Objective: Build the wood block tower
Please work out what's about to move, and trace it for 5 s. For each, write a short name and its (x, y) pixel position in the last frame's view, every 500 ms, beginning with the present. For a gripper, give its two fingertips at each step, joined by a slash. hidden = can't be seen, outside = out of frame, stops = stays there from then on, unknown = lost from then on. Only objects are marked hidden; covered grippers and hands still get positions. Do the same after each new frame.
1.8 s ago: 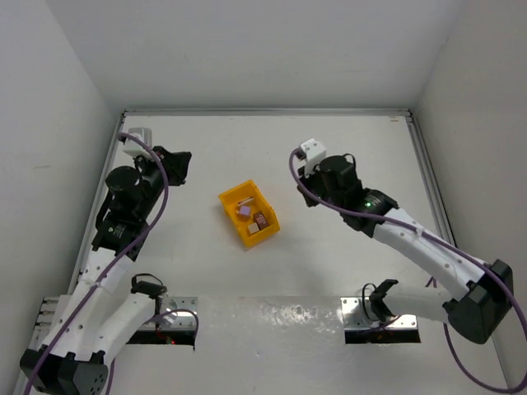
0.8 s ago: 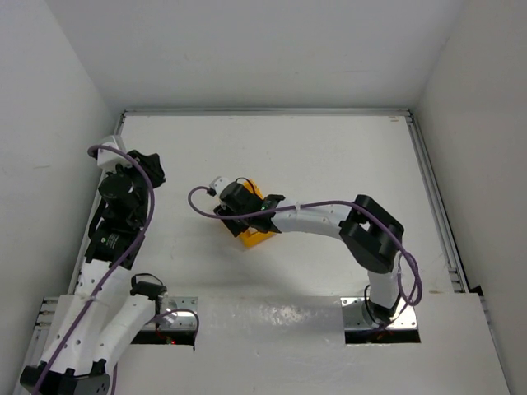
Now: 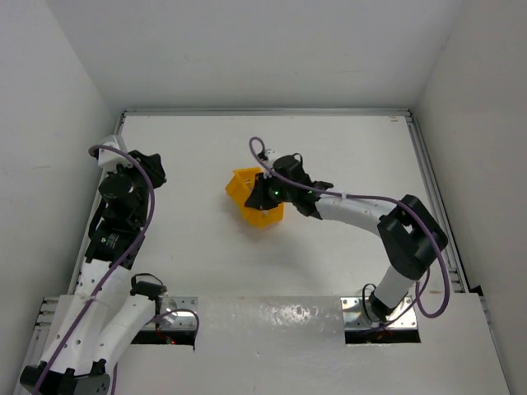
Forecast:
yellow plastic bin: (254, 197) (252, 199) (251, 199) (253, 201) (249, 201) (244, 200) (243, 201) (241, 198) (234, 194) (225, 175) (276, 151)
dark brown block: hidden hidden hidden hidden hidden hidden (263, 216) (281, 213) (289, 215) stops
small wood block with window pattern: (263, 213) hidden hidden (275, 219) (296, 223) stops
robot's left gripper: (150, 156)/(154, 154) (151, 156)/(155, 154) (151, 156)/(155, 154) (152, 155)/(156, 154) (154, 155)/(158, 154) (156, 155)/(161, 153) (155, 156)/(166, 152) (151, 158)/(169, 151) (149, 160)/(174, 150) stops
robot's right gripper: (246, 204)/(247, 203) (248, 193)/(248, 193) (255, 191)/(255, 192) (254, 190)/(254, 191) (253, 191)/(253, 192) (246, 193)/(246, 194) (250, 202)/(250, 203) (244, 197)/(244, 198) (238, 188)/(238, 189) (230, 171)/(230, 172) (273, 142)/(274, 142)

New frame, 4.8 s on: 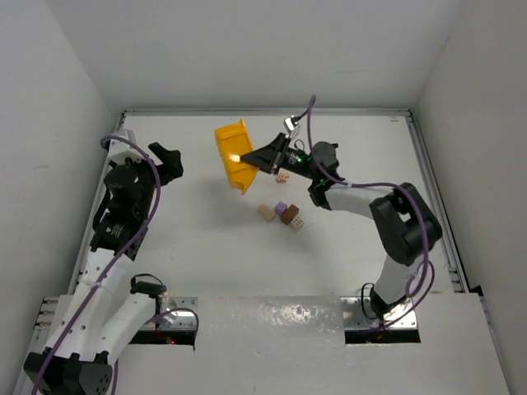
yellow plastic bin: (236, 156) (326, 143) (359, 166) (369, 171) stops
robot's left gripper: (152, 158)/(174, 151) (164, 155)/(180, 153) (166, 157)/(182, 155) (166, 157)/(182, 155) (167, 157)/(183, 155) (175, 156)/(175, 156) stops
robot's right gripper: (242, 157)/(242, 157) (321, 148)/(322, 148) (349, 173)/(350, 173) (355, 176)/(357, 176) (352, 177)/(365, 176) (323, 166)/(323, 166) (298, 219)/(305, 214) (296, 227)/(306, 220) (286, 217)/(302, 205) (283, 215)/(297, 205) (276, 221)/(290, 217)

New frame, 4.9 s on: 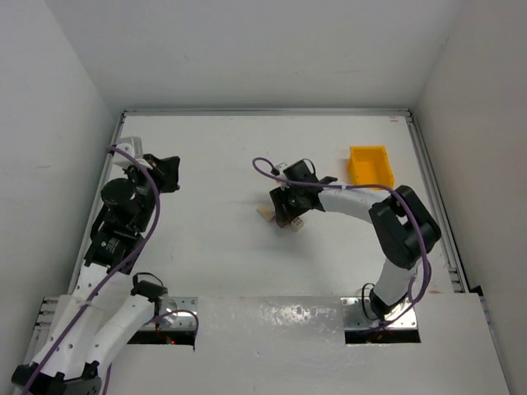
small wood block with window pattern: (296, 223) hidden hidden hidden hidden (306, 229) stops
robot's right gripper: (279, 218)/(292, 212) (281, 223)/(296, 223) (281, 216)/(297, 218) (278, 220)/(295, 221) (275, 225)/(298, 223) (258, 174)/(281, 168) (255, 147)/(278, 143) (265, 131)/(277, 131) (315, 195)/(315, 195) (303, 214)/(318, 210) (301, 222)/(314, 220)

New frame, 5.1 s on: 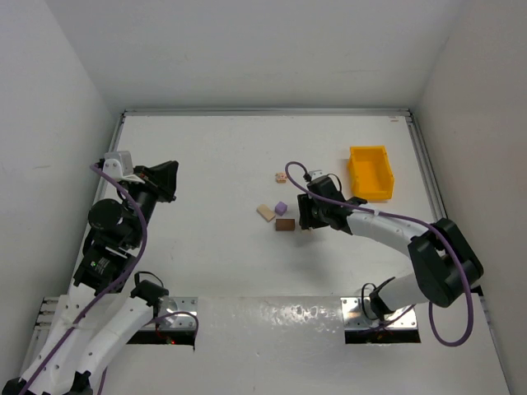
robot's left gripper: (175, 160)/(176, 160) (175, 160)/(176, 160) (175, 160)/(176, 160) (176, 161)/(177, 161) (176, 161)/(177, 161) (167, 168)/(169, 169) (163, 184)/(165, 184) (162, 187)/(164, 188) stops
robot's right gripper: (301, 222)/(314, 220) (304, 223)/(310, 222) (304, 222)/(313, 221) (302, 227)/(312, 225) (303, 223)/(310, 221) (291, 214)/(297, 214) (280, 217)/(287, 217) (283, 220)/(290, 220) stops

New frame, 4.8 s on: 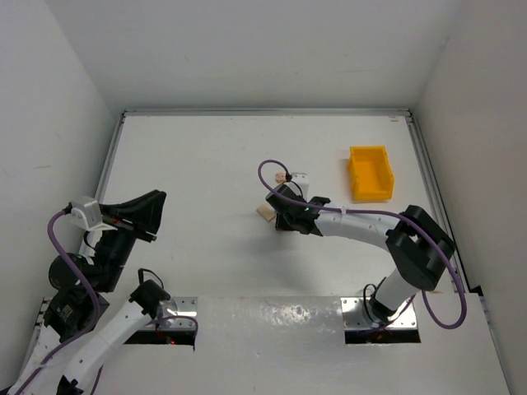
robot's left gripper: (163, 188)/(165, 188) (163, 188)/(166, 189) (163, 188)/(166, 189) (163, 188)/(166, 189) (167, 186)/(169, 187) (169, 181)/(170, 181) stops
robot's right gripper: (282, 220)/(288, 221) (282, 221)/(290, 222) (281, 221)/(291, 222) (278, 216)/(293, 217) (280, 201)/(280, 201) (280, 230)/(280, 230) (276, 227)/(276, 227) (275, 218)/(275, 218) (277, 217)/(277, 217) (274, 216)/(274, 216) (293, 212)/(293, 212)

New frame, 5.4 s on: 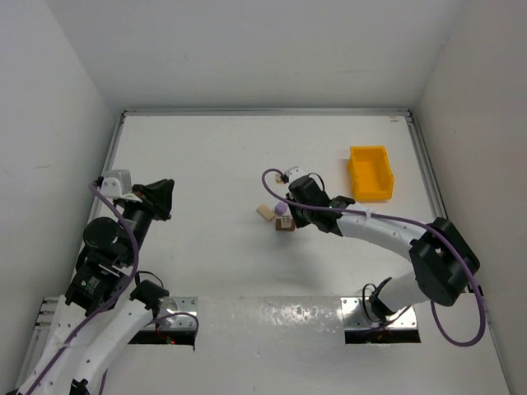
robot's right gripper: (295, 215)/(295, 215) (295, 224)/(295, 224) (294, 224)/(294, 224) (294, 224)/(294, 224) (298, 222)/(298, 222) (287, 193)/(288, 192) (280, 202)/(286, 196) (277, 208)/(284, 201) (279, 206)/(285, 201) (276, 202)/(282, 197) (278, 202)/(283, 198)

